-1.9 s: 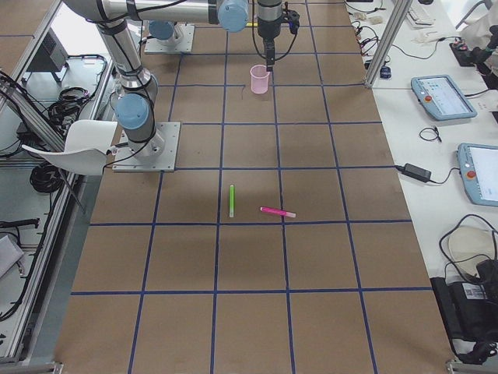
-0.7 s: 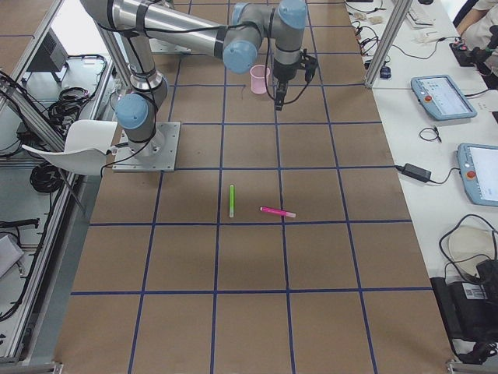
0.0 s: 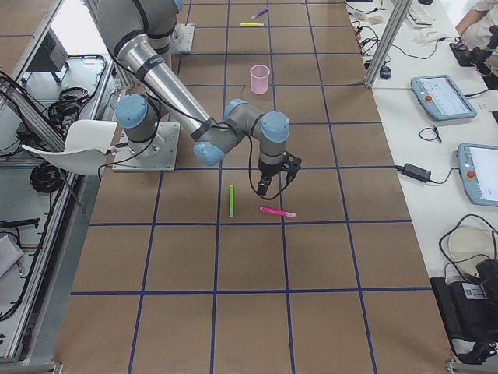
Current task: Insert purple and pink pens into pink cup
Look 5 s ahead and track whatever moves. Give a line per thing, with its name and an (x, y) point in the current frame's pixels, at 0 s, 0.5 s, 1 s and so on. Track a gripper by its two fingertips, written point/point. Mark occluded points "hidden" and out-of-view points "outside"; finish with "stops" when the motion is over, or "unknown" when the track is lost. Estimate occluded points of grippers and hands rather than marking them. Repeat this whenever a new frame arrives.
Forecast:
pink pen: (278, 212) (278, 212) (278, 212) (278, 212) (279, 206) (284, 177) (289, 149) (289, 116) (272, 66) (263, 57) (257, 57)
right gripper: (261, 196)/(263, 190) (260, 215)/(262, 208) (260, 216)/(262, 209) (261, 214)/(262, 209) (263, 207)/(263, 203) (268, 177)/(269, 173) (273, 148)/(274, 144) (274, 112)/(275, 109) (263, 59)/(264, 56) (258, 48)/(258, 45) (255, 46)/(255, 43)

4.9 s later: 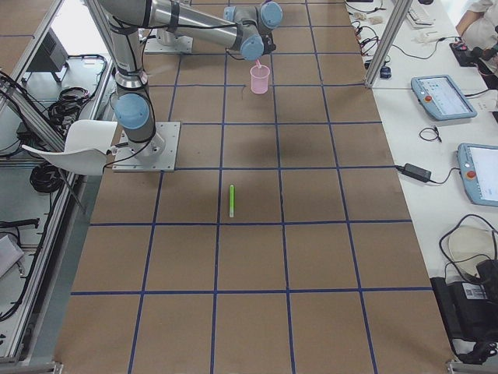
pink pen: (257, 55) (257, 63) (258, 72) (258, 77) stops
purple pen: hidden hidden hidden hidden hidden (272, 58) (270, 62) (266, 68) (262, 73) (261, 77) (261, 77)
right gripper: (254, 44)/(255, 41) (255, 53)/(256, 50) (255, 62)/(256, 58) (265, 70)/(265, 65) (275, 80)/(276, 75) (280, 93)/(281, 88) (281, 96)/(282, 91) (279, 92)/(280, 86) stops
left gripper: outside outside outside outside outside (279, 49)/(277, 47) (276, 52)/(275, 50) (273, 58)/(271, 56) (272, 63)/(270, 59) (276, 65)/(273, 60) (278, 55)/(276, 50)

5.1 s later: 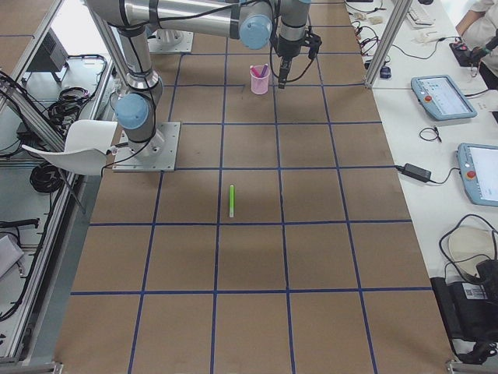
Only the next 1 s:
right gripper: (281, 88)/(282, 83) (275, 72)/(276, 67) (275, 65)/(275, 61)

